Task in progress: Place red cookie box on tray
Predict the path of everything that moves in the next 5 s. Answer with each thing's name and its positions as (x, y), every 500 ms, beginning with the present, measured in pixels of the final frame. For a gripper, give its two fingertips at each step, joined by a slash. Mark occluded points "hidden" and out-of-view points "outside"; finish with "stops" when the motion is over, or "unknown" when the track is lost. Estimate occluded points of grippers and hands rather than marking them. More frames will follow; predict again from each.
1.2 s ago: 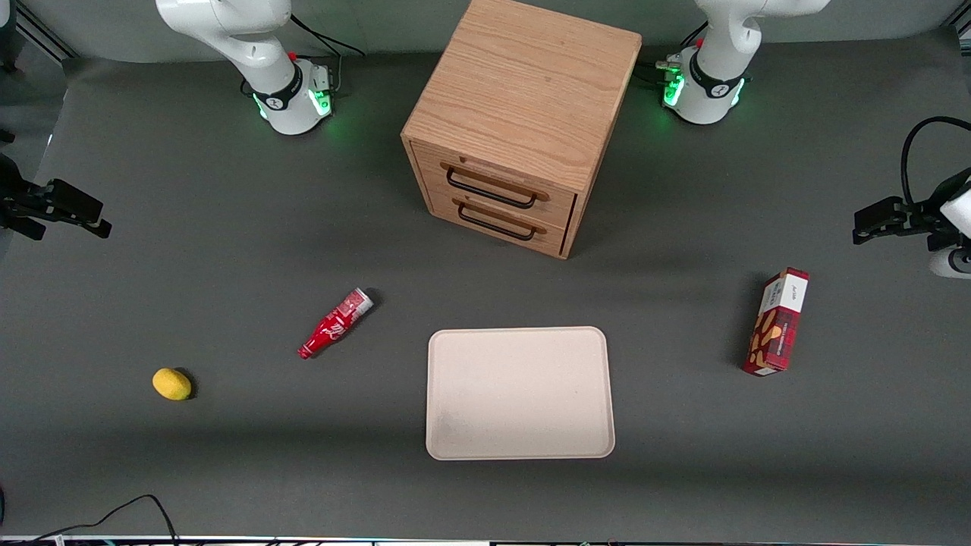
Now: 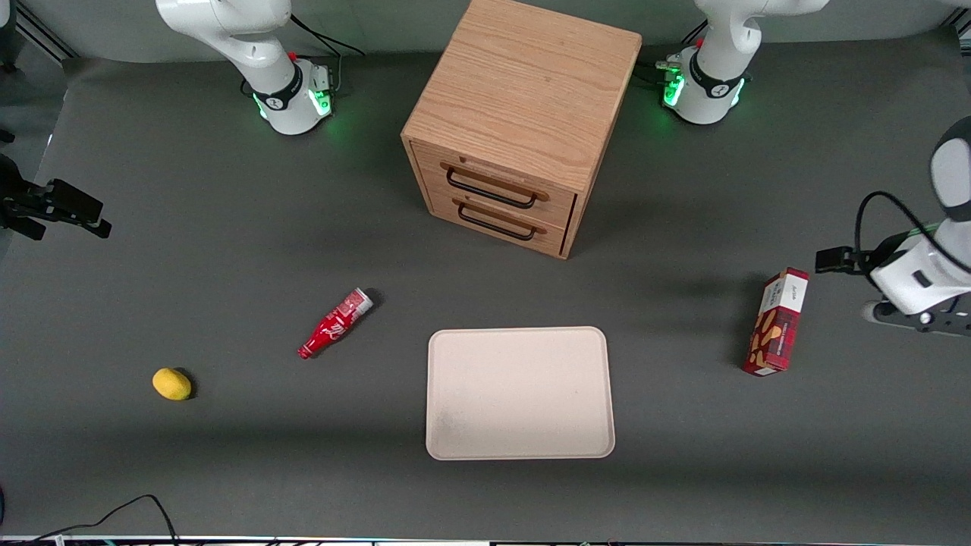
red cookie box: (777, 322) (777, 322) (777, 322) (777, 322) (776, 323) (774, 324) (787, 312) (820, 282) (765, 290) (686, 309) (638, 349)
gripper: (819, 268)/(875, 277) (795, 297)/(845, 307) (772, 313)/(818, 326) (765, 322)/(809, 334) (765, 324)/(796, 332) (769, 326)/(786, 331) (766, 322)/(784, 327) (807, 289)/(828, 296) (820, 263)/(844, 272) (675, 316)/(697, 320) (579, 373)/(598, 374)

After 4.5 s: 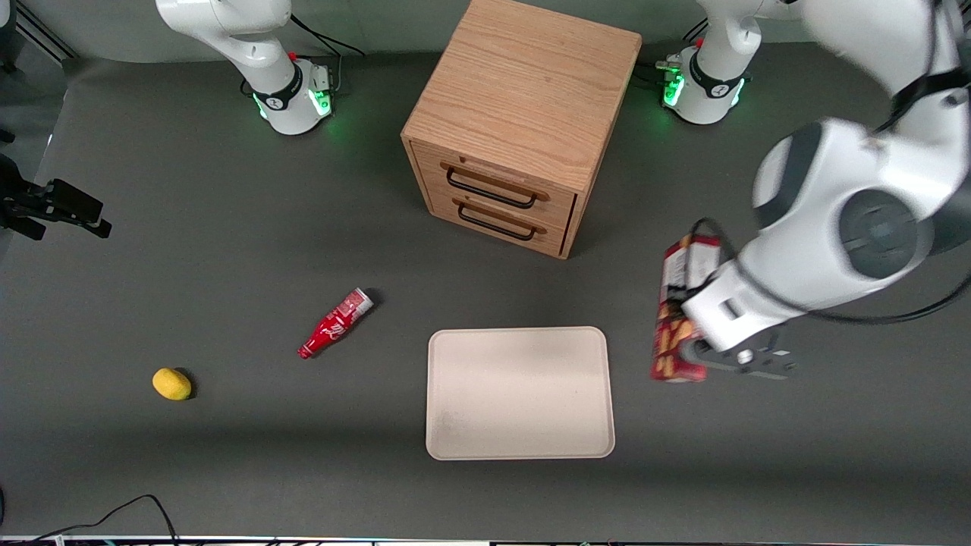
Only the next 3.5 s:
red cookie box: (686, 309) (638, 349) (589, 388) stops
gripper: (675, 316)/(698, 320) (579, 373)/(598, 373) (579, 393)/(597, 393) (575, 399)/(592, 399) (565, 398)/(605, 398) (588, 372)/(640, 372) (704, 301)/(766, 307) (839, 223)/(909, 231)

